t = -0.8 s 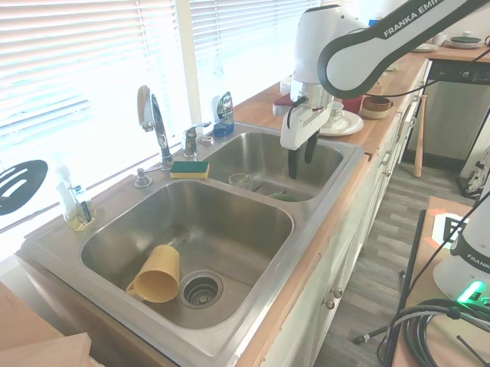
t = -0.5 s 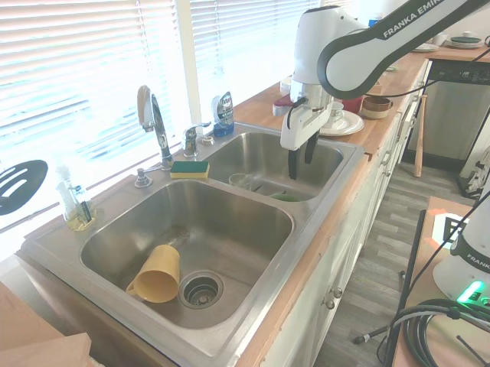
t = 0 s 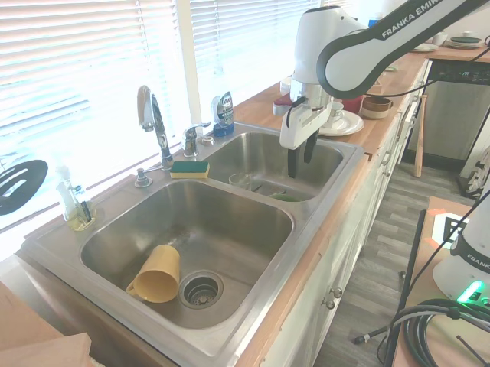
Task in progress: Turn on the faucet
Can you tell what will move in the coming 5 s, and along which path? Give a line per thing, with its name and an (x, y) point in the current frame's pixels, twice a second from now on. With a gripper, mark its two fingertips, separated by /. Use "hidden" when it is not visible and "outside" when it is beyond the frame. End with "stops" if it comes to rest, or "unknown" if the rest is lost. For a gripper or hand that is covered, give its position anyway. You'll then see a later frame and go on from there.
white robot gripper with black fingers: (292, 177)/(307, 162) (296, 174)/(305, 165) (287, 166)/(293, 161) (273, 156)/(276, 155) (242, 143)/(244, 142) (213, 132)/(215, 131) (186, 119)/(189, 118) (186, 120)/(189, 119) (205, 130)/(208, 129) (230, 138)/(233, 137) (260, 151)/(263, 151)

